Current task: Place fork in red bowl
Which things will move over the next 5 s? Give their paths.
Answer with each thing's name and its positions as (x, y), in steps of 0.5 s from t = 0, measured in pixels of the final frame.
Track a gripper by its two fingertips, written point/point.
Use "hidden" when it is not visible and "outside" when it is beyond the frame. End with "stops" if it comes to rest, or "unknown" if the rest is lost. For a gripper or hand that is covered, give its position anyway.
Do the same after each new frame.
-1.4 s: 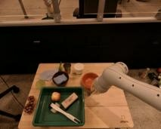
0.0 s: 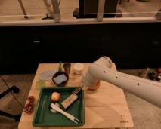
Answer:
metal fork: (81, 89) (78, 87) (81, 87) (85, 86) (87, 84) (88, 82) (90, 80) (90, 79) stops
robot's right gripper: (82, 87)/(81, 86) (79, 86)/(79, 85) (82, 86)/(82, 85) (86, 85)/(86, 84) (88, 84)/(87, 83) (89, 82)/(89, 81) (90, 81)/(90, 80) (90, 80)/(90, 79) (91, 79)/(91, 78) (91, 79)/(91, 78) (91, 80)/(89, 76)

